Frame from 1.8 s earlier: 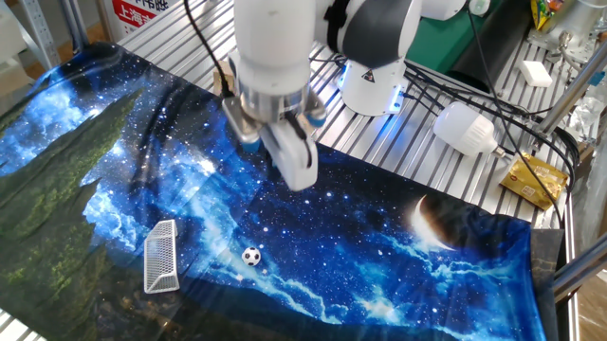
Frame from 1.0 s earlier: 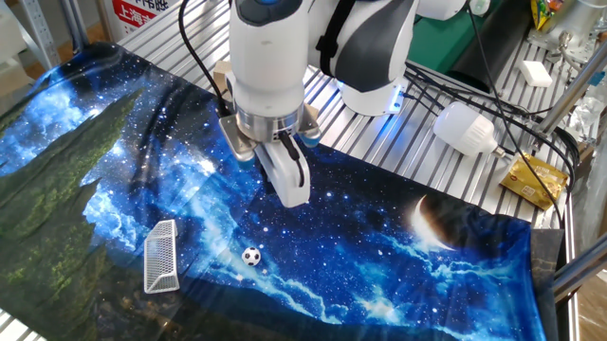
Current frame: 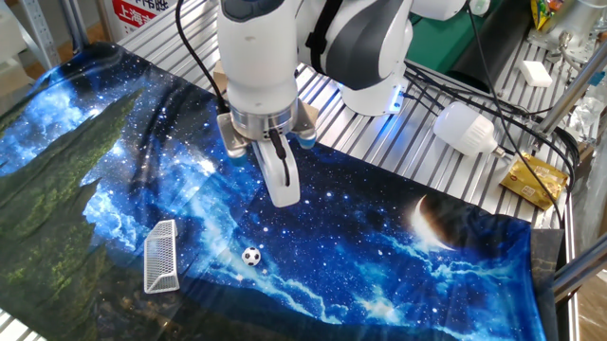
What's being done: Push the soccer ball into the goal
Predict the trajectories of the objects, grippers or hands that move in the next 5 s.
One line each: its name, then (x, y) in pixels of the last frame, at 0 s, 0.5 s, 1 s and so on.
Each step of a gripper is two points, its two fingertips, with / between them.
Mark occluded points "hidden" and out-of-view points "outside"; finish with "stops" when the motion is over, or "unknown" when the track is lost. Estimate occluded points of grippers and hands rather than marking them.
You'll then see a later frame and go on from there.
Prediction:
gripper: (272, 191)/(272, 191) (273, 192)/(273, 192) (276, 203)/(276, 203) (283, 218)/(283, 218) (286, 236)/(286, 236) (289, 248)/(289, 248) (287, 254)/(287, 254) (283, 258)/(283, 258) (275, 259)/(275, 259) (271, 260)/(271, 260) (264, 260)/(264, 260)

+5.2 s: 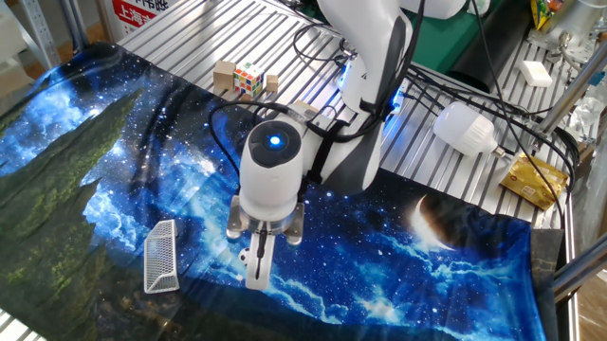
small black and white soccer ball: (248, 256) (236, 254) (230, 254) (224, 255) hidden hidden hidden hidden (221, 260) hidden hidden
gripper: (261, 260)/(261, 260) (251, 259)/(251, 259) (245, 259)/(245, 259) (239, 258)/(239, 258) (237, 259)/(237, 259) (237, 259)/(237, 259) (238, 260)/(238, 260) (239, 260)/(239, 260) (237, 261)/(237, 261) (233, 262)/(233, 262) (231, 263)/(231, 263)

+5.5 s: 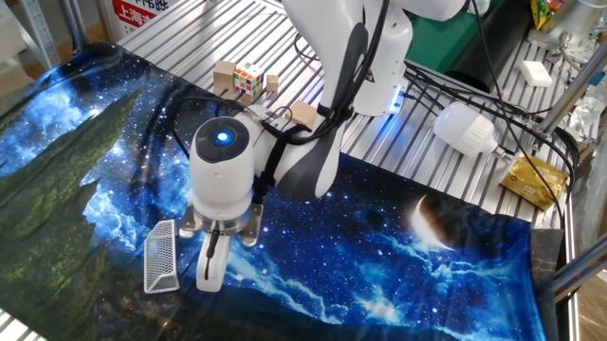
small black and white soccer ball: hidden (195, 261) hidden hidden hidden (156, 261) stops
gripper: (223, 263)/(223, 263) (216, 263)/(216, 263) (205, 261)/(205, 261) (200, 261)/(200, 261) (181, 256)/(181, 256) (179, 255)/(179, 255) (192, 255)/(192, 255) (207, 253)/(207, 253) (224, 241)/(224, 241) (239, 224)/(239, 224) (243, 208)/(243, 208)

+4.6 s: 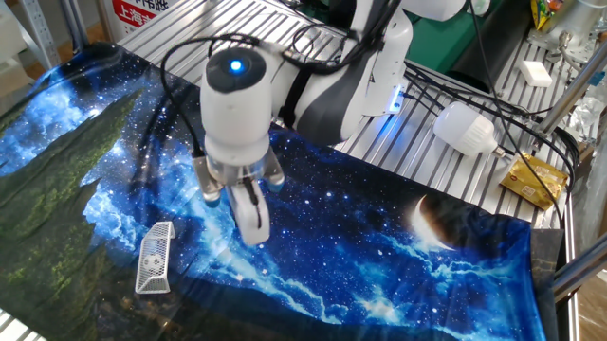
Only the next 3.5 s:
gripper: (241, 220)/(241, 220) (243, 207)/(243, 207) (242, 192)/(242, 192) (241, 189)/(241, 189) (254, 188)/(254, 188) (279, 179)/(279, 179) (299, 170)/(299, 170) (299, 170)/(299, 170)

